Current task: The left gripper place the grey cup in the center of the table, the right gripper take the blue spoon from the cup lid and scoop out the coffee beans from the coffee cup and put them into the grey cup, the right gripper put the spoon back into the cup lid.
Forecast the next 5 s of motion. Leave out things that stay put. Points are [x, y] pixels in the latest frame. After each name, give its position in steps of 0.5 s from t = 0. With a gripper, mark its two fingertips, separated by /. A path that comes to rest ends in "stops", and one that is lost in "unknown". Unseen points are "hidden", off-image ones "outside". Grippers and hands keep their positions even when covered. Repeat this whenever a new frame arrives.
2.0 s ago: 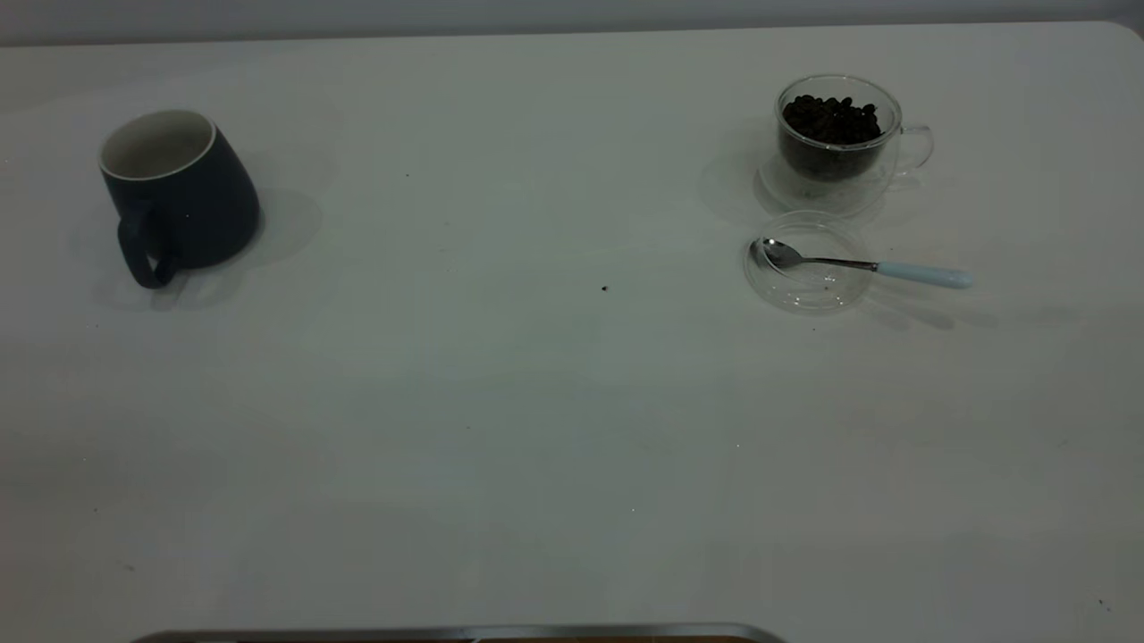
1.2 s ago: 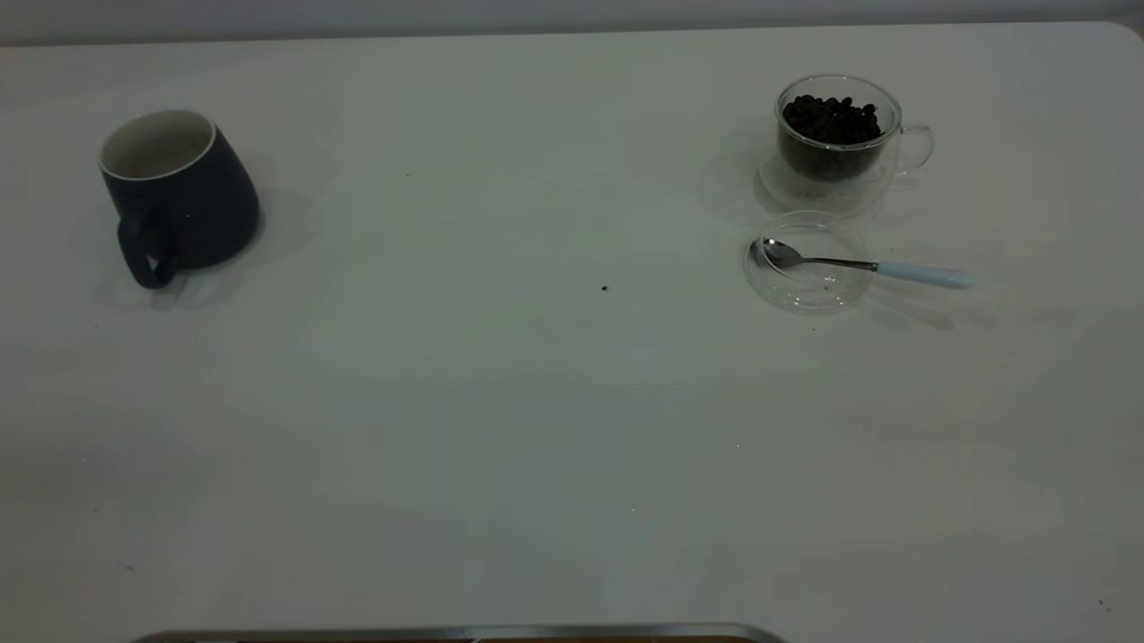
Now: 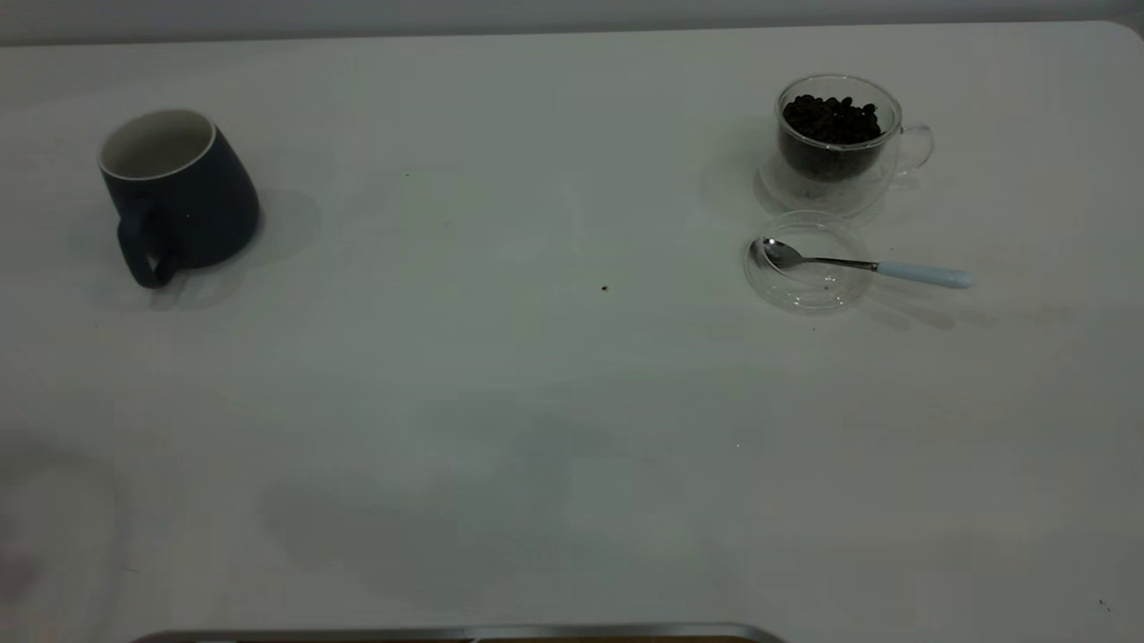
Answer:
dark grey mug: [181, 193] [181, 193] [181, 193] [199, 191] [258, 184] [327, 174] [396, 165] [424, 161] stops
robot's left gripper: outside outside outside [61, 127]/[67, 192] [208, 111]/[206, 177] [392, 93]/[394, 163] outside/[410, 13] outside outside outside outside

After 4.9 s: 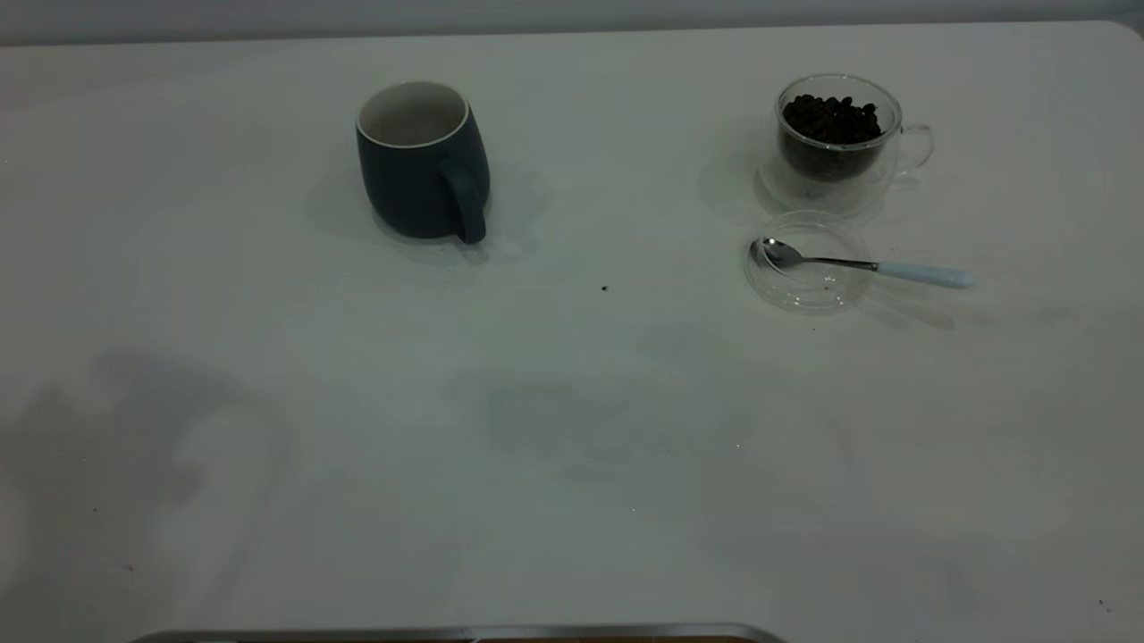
dark grey mug: [424, 161] [424, 161] [424, 161] [424, 161] [445, 163] [532, 174] [570, 179] stops
robot's left gripper: outside outside outside [234, 28]/[261, 60] [336, 128]/[335, 173] [477, 139]/[463, 191] [462, 41]/[472, 94] outside outside outside outside

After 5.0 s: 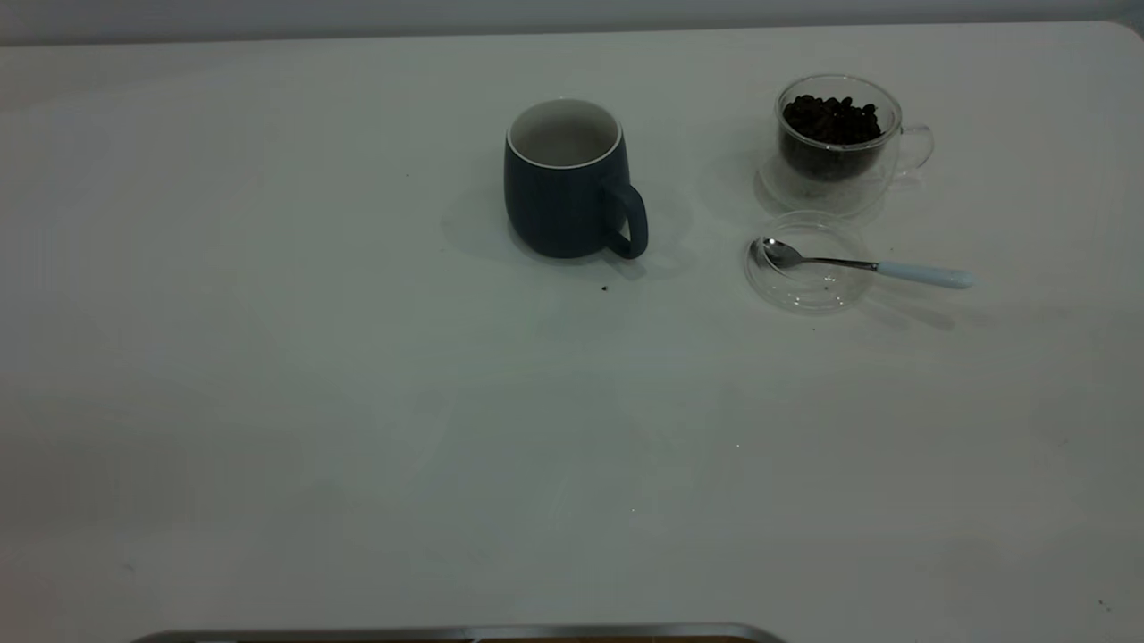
robot's right gripper: outside outside outside outside outside outside outside outside [944, 102]/[1001, 183] [919, 210]/[970, 285] [908, 242]/[956, 312]

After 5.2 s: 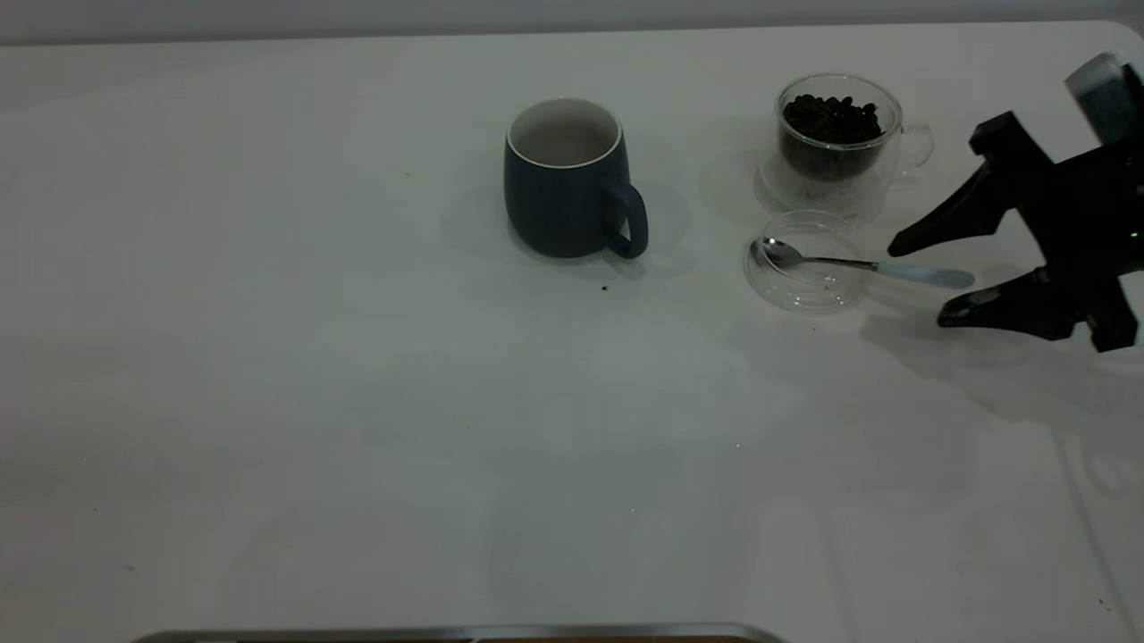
blue-handled spoon: [862, 266] [861, 266] [860, 254] [860, 254] [857, 250] [846, 234] [873, 224] [916, 105] [920, 71] [910, 91] [901, 109]
robot's right gripper: [898, 246]/[944, 314] [887, 250]/[931, 312] [900, 236]/[946, 295] [915, 222]/[962, 275] [889, 227]/[931, 281] [895, 232]/[909, 252] [919, 210]/[926, 220] [966, 85]/[974, 94] outside [983, 63]/[992, 69] [940, 84]/[948, 91]

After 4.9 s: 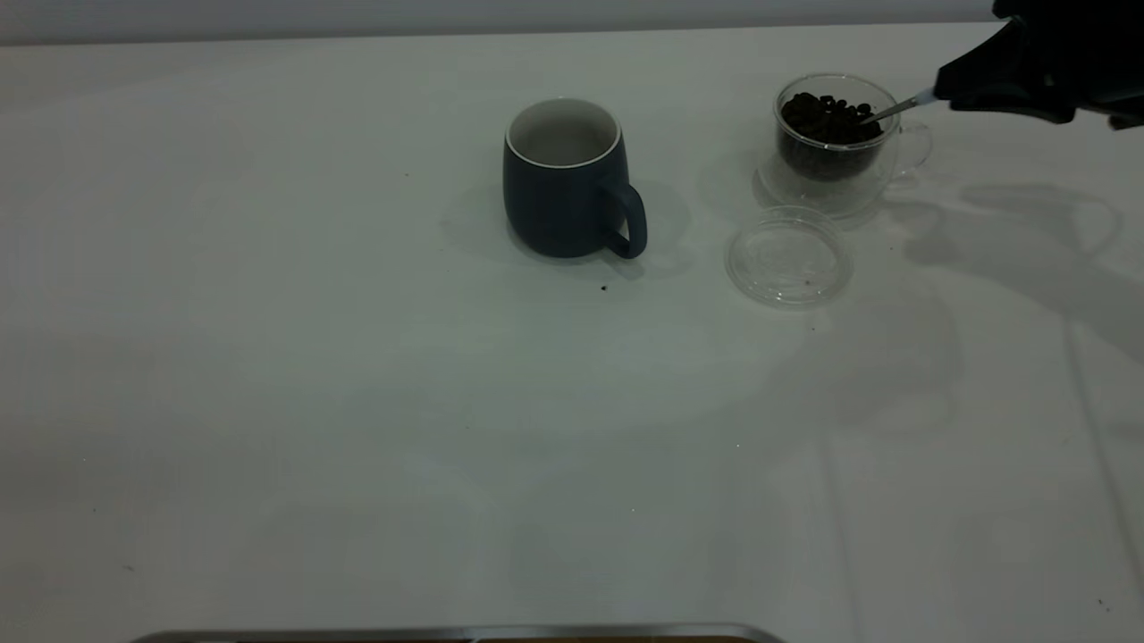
blue-handled spoon: [901, 107] [901, 120] [905, 119] [912, 108] [919, 100] [917, 88] [890, 91] [836, 102] [779, 96] [712, 76] [665, 80]
spoonful of coffee beans: [826, 123] [822, 124] [821, 120] [822, 111] [829, 102] [824, 88] [799, 91] [744, 106] [688, 104] [620, 87] [574, 96]
robot's right gripper: [945, 84]/[953, 91] [937, 101]/[943, 110] [973, 102]/[977, 114] [977, 100]/[978, 112] [984, 95]/[984, 107] [982, 84]/[982, 96] [954, 86]/[955, 98] [900, 93]/[902, 105] [839, 87]/[841, 99] [772, 60]/[775, 72] [722, 63]/[726, 74]

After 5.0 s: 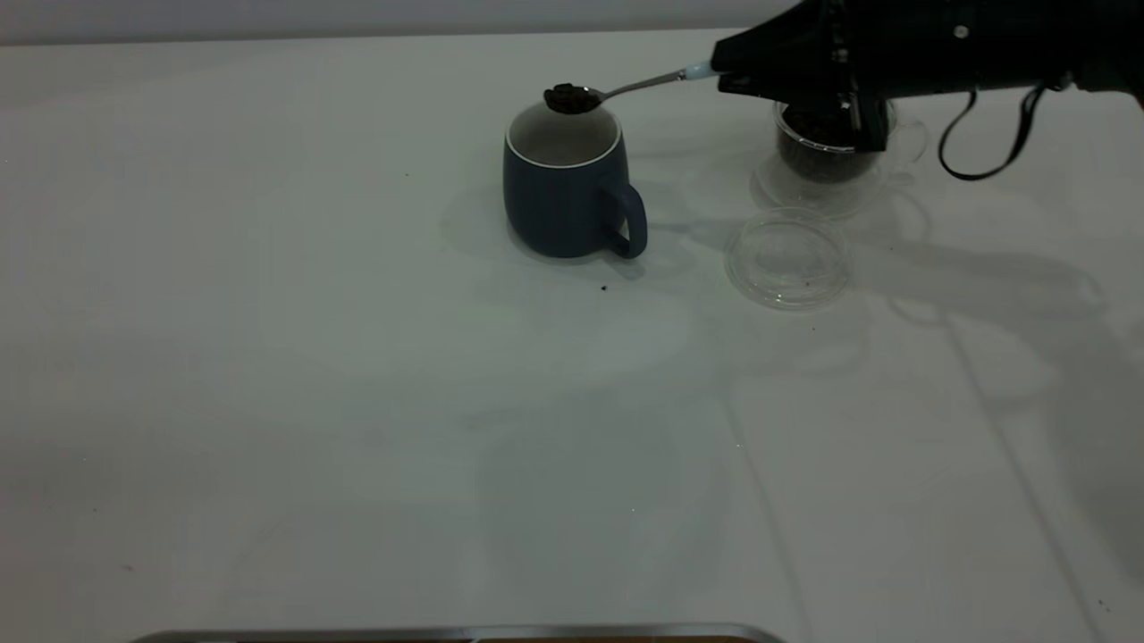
blue-handled spoon: [661, 80] [655, 81] [665, 46] hidden [863, 151] [865, 192] [862, 221] [838, 230] [831, 229] [826, 235] [827, 256]
robot's right gripper: [718, 61]/[721, 73] [699, 62]/[704, 66] [702, 22]/[708, 25] outside [927, 142]/[932, 155] [907, 197]/[911, 208] [915, 205]/[920, 216] [890, 214]/[894, 225] [881, 201]/[890, 221] [864, 185]/[885, 236] [865, 214]/[895, 273]

